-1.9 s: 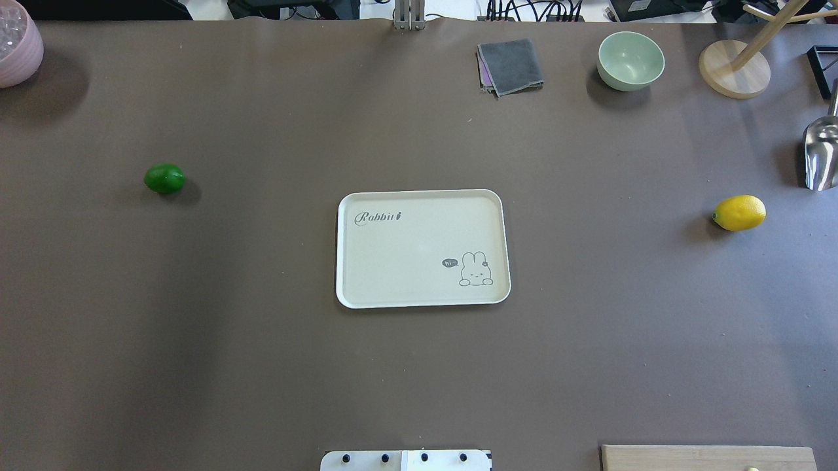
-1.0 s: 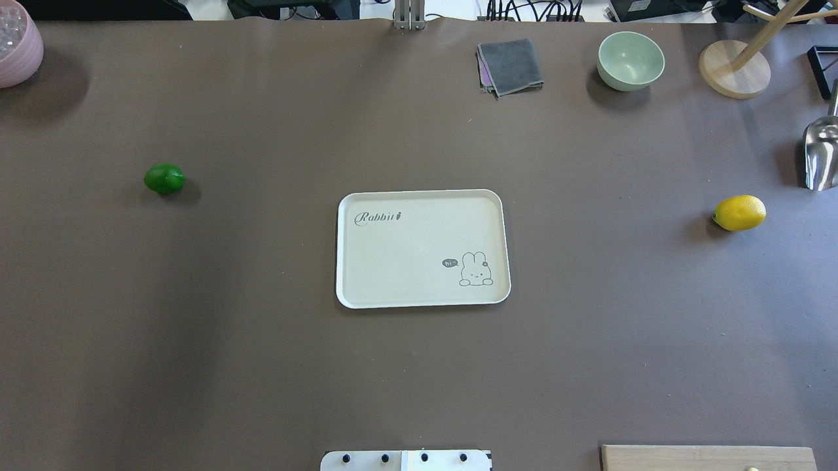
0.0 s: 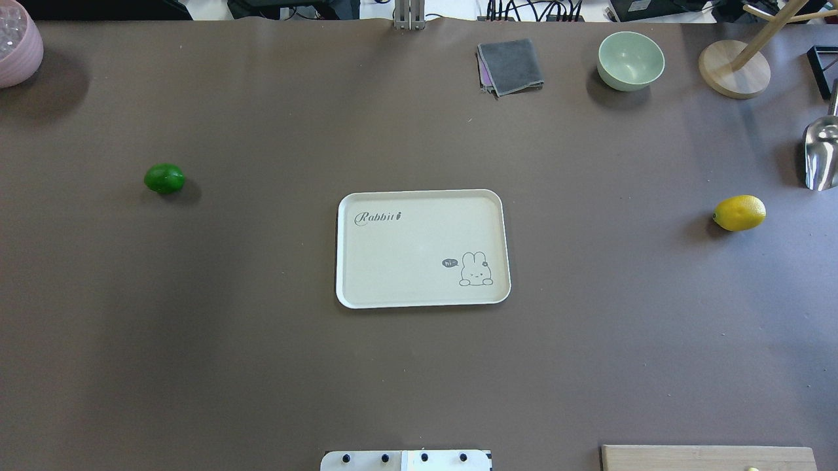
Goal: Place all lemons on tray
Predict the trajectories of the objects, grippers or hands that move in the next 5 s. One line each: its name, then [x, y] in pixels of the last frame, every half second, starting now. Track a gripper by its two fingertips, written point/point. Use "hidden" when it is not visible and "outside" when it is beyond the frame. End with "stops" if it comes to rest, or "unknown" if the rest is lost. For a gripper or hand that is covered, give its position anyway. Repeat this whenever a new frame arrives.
green lime: [165, 179] [165, 179] [165, 179] [165, 179] [165, 179] [171, 180] [217, 166] [330, 205] [379, 221] [369, 222] [366, 224]
robot's left gripper: outside outside [44, 105]/[77, 139] [142, 154]/[165, 189] [153, 172]/[172, 206] [165, 172]/[180, 200] [208, 158]/[224, 175] [326, 207]/[347, 214] [372, 222]/[396, 228] [313, 185]/[351, 198] [238, 156]/[271, 171]
robot's right gripper: outside outside outside [794, 208]/[837, 188] [793, 210]/[835, 190] [793, 210]/[836, 190] [793, 211]/[836, 191] [793, 211]/[835, 191] [793, 211]/[836, 192] [800, 211]/outside [790, 202]/outside

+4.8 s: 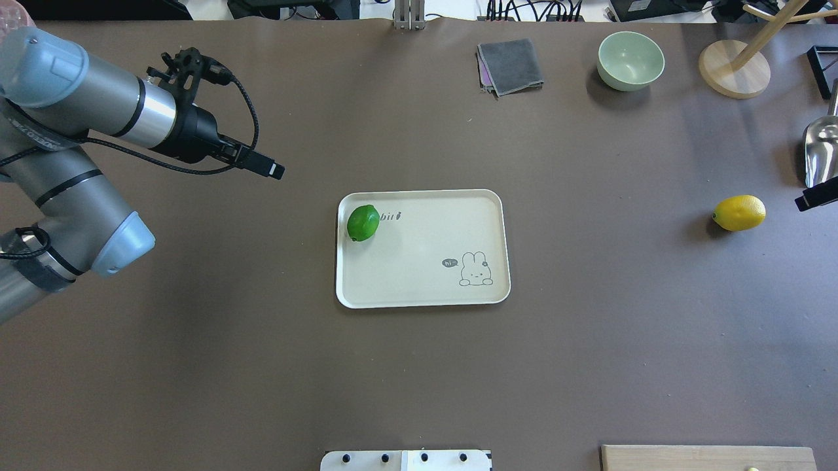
yellow lemon: [740, 213] [740, 213] [740, 213] [740, 213] [739, 213] [738, 210] [737, 209] [697, 199] [592, 214] [486, 229] [435, 226]
robot's left gripper: [251, 160]/[285, 175] [234, 156]/[268, 172] stops
robot's right gripper: [800, 206]/outside [776, 196]/[822, 188] [767, 184]/[805, 152] [746, 212]/[763, 168] [737, 223]/[745, 177] [746, 226]/[752, 182] [743, 225]/[751, 194] [698, 217]/[717, 194] [568, 217]/[597, 212] [455, 232]/[488, 233] [457, 198]/[508, 203]

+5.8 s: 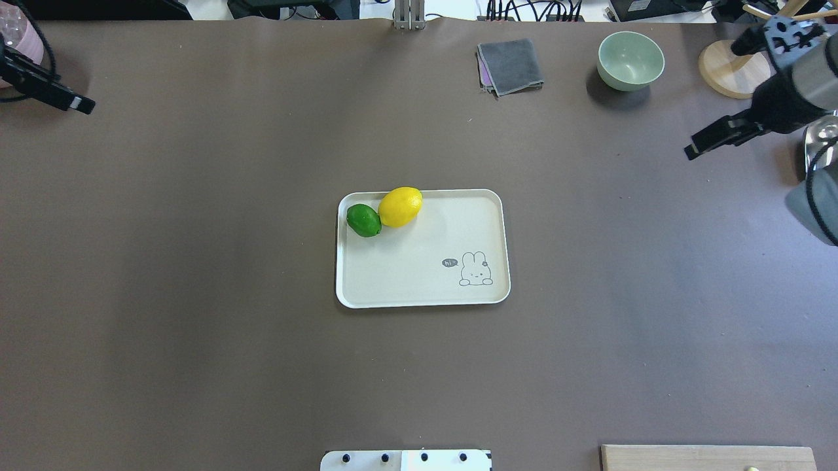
robot's left gripper: [60, 84]/[92, 109] outside outside outside outside outside outside outside stops
robot's right gripper: [686, 155]/[729, 142] outside outside outside outside stops

